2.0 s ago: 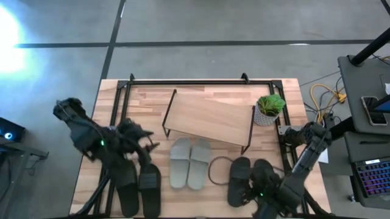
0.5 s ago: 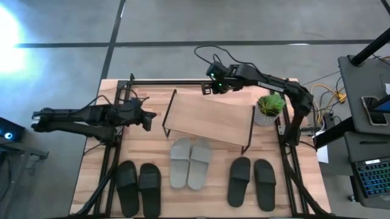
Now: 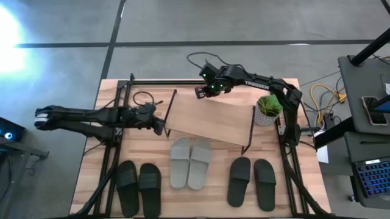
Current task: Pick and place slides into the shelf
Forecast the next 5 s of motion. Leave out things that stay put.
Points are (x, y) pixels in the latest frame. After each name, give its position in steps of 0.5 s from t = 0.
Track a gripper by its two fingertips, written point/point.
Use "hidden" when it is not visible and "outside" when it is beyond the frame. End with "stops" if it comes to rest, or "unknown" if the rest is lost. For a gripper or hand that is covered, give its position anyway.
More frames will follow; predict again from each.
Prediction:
robot's left gripper: (166, 121)/(166, 121) (166, 126)/(166, 126) (160, 122)/(160, 122) (156, 119)/(156, 119) (155, 117)/(155, 117) (155, 117)/(155, 117) (155, 122)/(155, 122) (157, 125)/(157, 125) (160, 129)/(160, 129) (163, 136)/(163, 136) (157, 136)/(157, 136)
robot's right gripper: (206, 96)/(206, 96) (204, 101)/(204, 101) (200, 106)/(200, 106) (226, 85)/(226, 85) (249, 111)/(249, 111) (270, 131)/(270, 131) (258, 129)/(258, 129) (252, 119)/(252, 119) (267, 115)/(267, 115) (267, 116)/(267, 116) (267, 118)/(267, 118)

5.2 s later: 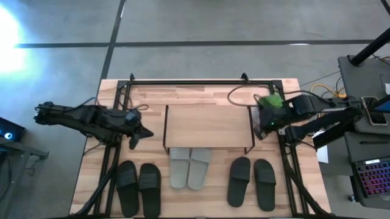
gray slide sandal: (199, 164) (199, 164) (199, 164) (199, 164) (199, 164) (199, 164) (199, 164) (199, 163) (200, 160) (200, 157) (200, 155)
robot's left gripper: (153, 134)/(153, 134) (151, 133)/(151, 133) (151, 134)/(151, 134) (150, 136)/(150, 136) (149, 139)/(149, 139) (146, 141)/(146, 141) (140, 139)/(140, 139) stops
robot's right gripper: (259, 129)/(259, 129) (238, 162)/(238, 162) (230, 196)/(230, 196) (218, 208)/(218, 208) (201, 207)/(201, 207) (199, 189)/(199, 189) (191, 196)/(191, 196) (194, 195)/(194, 195) (201, 182)/(201, 182) (187, 192)/(187, 192) (179, 191)/(179, 191)

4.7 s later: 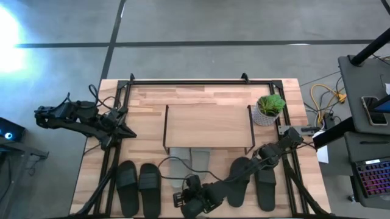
gray slide sandal: (180, 162) (180, 159) (179, 146) stops
gray slide sandal: (200, 156) (200, 155) (200, 155) (200, 155) (200, 153) (200, 147) stops
robot's left gripper: (140, 138)/(140, 138) (139, 138)/(139, 138) (139, 137)/(139, 137) (139, 137)/(139, 137) (139, 138)/(139, 138) (139, 138)/(139, 138) (139, 138)/(139, 138) (141, 139)/(141, 139) (145, 143)/(145, 143) (145, 150)/(145, 150) (146, 151)/(146, 151)
robot's right gripper: (183, 193)/(183, 193) (180, 186)/(180, 186) (179, 170)/(179, 170) (180, 191)/(180, 191) (203, 199)/(203, 199) (198, 177)/(198, 177) (197, 172)/(197, 172) (206, 195)/(206, 195) (191, 199)/(191, 199) (184, 200)/(184, 200) (182, 202)/(182, 202)

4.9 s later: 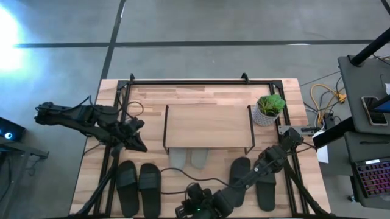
robot's right gripper: (182, 202)/(182, 202) (183, 202)/(183, 202) (185, 201)/(185, 201) (188, 199)/(188, 199) (189, 198)/(189, 198) (183, 205)/(183, 205) (171, 203)/(171, 203) (168, 198)/(168, 198) (163, 190)/(163, 190) (160, 168)/(160, 168) (196, 187)/(196, 187)

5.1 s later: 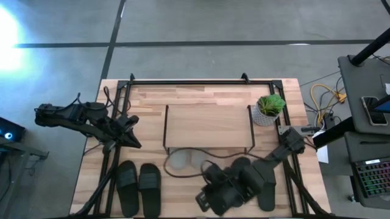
robot's left gripper: (141, 147)/(141, 147) (142, 148)/(142, 148) (146, 148)/(146, 148) (150, 151)/(150, 151) (152, 148)/(152, 148) (150, 147)/(150, 147) (150, 148)/(150, 148) (152, 147)/(152, 147) (154, 137)/(154, 137) stops
robot's right gripper: (203, 190)/(203, 190) (240, 205)/(240, 204) (234, 214)/(236, 212) (235, 203)/(240, 198) (239, 188)/(243, 185) (240, 176)/(242, 175) (228, 174)/(228, 174) (225, 193)/(228, 190) (233, 188)/(238, 179) (229, 180)/(233, 171) (231, 172)/(233, 166)

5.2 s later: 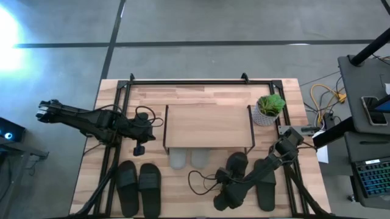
black slide sandal: (233, 176) (225, 176) (221, 176) (217, 176) (219, 180) (219, 180) (219, 180) (217, 178) (216, 176) stops
robot's left gripper: (155, 139)/(155, 139) (156, 139)/(156, 139) (156, 139)/(156, 139) (156, 139)/(156, 139) (156, 139)/(156, 139) (156, 139)/(156, 139) (156, 140)/(156, 140) (155, 141)/(155, 141) (155, 141)/(155, 141) (158, 146)/(158, 146) (159, 149)/(159, 149)
robot's right gripper: (233, 169)/(234, 167) (226, 165)/(226, 165) (216, 165)/(216, 165) (216, 171)/(217, 168) (220, 180)/(224, 172) (237, 194)/(242, 193) (240, 186)/(240, 186) (230, 176)/(230, 176) (247, 189)/(247, 189) (200, 199)/(200, 199) (211, 212)/(212, 212)

